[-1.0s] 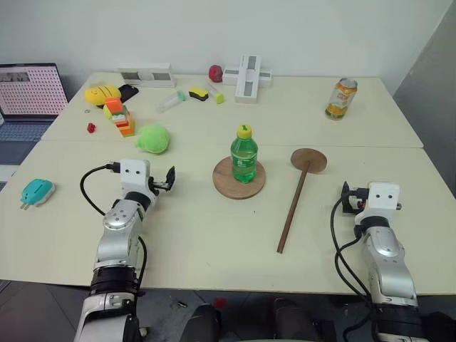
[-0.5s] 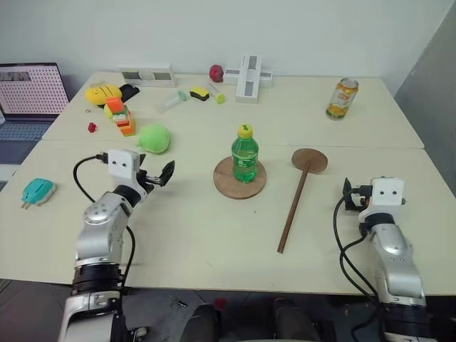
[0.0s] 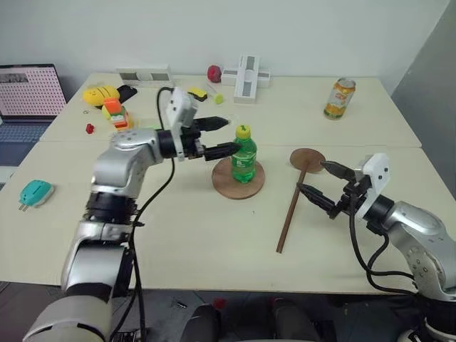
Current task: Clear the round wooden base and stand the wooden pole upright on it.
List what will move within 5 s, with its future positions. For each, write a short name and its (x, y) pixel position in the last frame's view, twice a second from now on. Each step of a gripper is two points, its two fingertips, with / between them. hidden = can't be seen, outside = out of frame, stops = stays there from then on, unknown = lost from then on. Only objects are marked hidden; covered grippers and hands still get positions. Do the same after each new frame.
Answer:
green plastic bottle with yellow cap: (244, 155) (244, 155) (245, 156) (246, 156) (245, 157) (177, 130) (66, 144) (65, 152) stops
left gripper: (230, 122)/(241, 147) (247, 126)/(260, 151) (249, 135)/(258, 157) (248, 140)/(259, 161) (247, 145)/(259, 165) (180, 123)/(194, 133) (63, 135)/(81, 135) (60, 136)/(77, 135) (26, 126)/(53, 117) (130, 105)/(165, 118) (220, 177)/(237, 204)
right gripper: (296, 184)/(320, 162) (281, 167)/(308, 142) (281, 170)/(306, 146) (281, 168)/(308, 144) (280, 164)/(308, 140) (247, 197)/(263, 165) (227, 204)/(240, 170) (230, 200)/(245, 166) (234, 199)/(249, 166) (271, 195)/(289, 170) (295, 193)/(307, 184)

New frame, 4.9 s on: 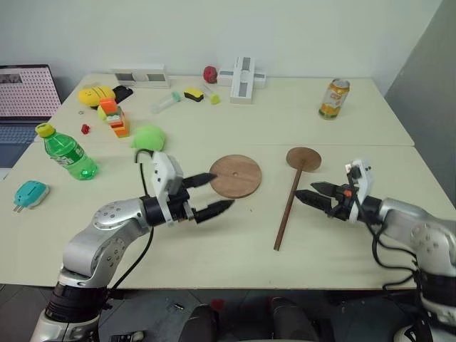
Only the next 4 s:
wooden pole with round top: (294, 189) (294, 189) (294, 189) (295, 185) (245, 104) (237, 112) (236, 113) (233, 118) (232, 120)
left gripper: (217, 175)/(235, 200) (229, 186)/(243, 219) (229, 182)/(244, 214) (233, 187)/(247, 219) (203, 189)/(224, 212) (199, 192)/(224, 211) stops
right gripper: (294, 192)/(310, 185) (300, 194)/(295, 184) (285, 187)/(280, 182) (287, 188)/(284, 185) (228, 121)/(232, 116) (225, 128)/(229, 123) (225, 129)/(229, 123) (223, 136)/(227, 129) (221, 138)/(228, 132)

